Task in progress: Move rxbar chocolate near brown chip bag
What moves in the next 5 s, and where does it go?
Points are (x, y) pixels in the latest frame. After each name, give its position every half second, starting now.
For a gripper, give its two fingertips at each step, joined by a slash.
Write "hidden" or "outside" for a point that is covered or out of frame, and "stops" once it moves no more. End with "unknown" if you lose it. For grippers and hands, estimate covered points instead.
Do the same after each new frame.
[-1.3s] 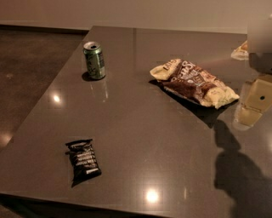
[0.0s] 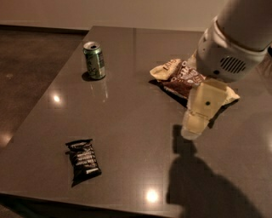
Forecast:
black rxbar chocolate bar: (83, 161) (83, 161) (83, 161) (83, 161) (83, 161) (83, 161) (83, 161) (85, 158) (87, 156) (95, 149) (117, 129)
robot gripper with yellow fingers: (188, 136)/(189, 63) (152, 164)/(162, 84) (114, 183)/(134, 103) (85, 189)/(122, 115) (65, 195)/(117, 123) (59, 193)/(116, 129) (57, 191)/(113, 130) (71, 179)/(103, 140) (81, 172)/(97, 148) (93, 162)/(101, 145) (116, 141)/(123, 125)

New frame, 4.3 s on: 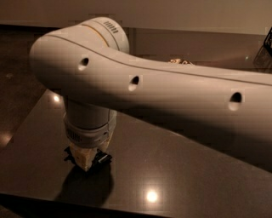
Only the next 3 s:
black rxbar chocolate bar: (88, 156) (110, 136) (132, 116) (156, 105) (176, 98) (178, 105) (181, 111)
robot gripper with yellow fingers: (86, 169)/(94, 152) (108, 148)/(116, 132) (131, 126)/(138, 112) (154, 115)/(161, 102) (174, 108)/(181, 95) (178, 107)/(186, 94) (181, 107)/(190, 93)

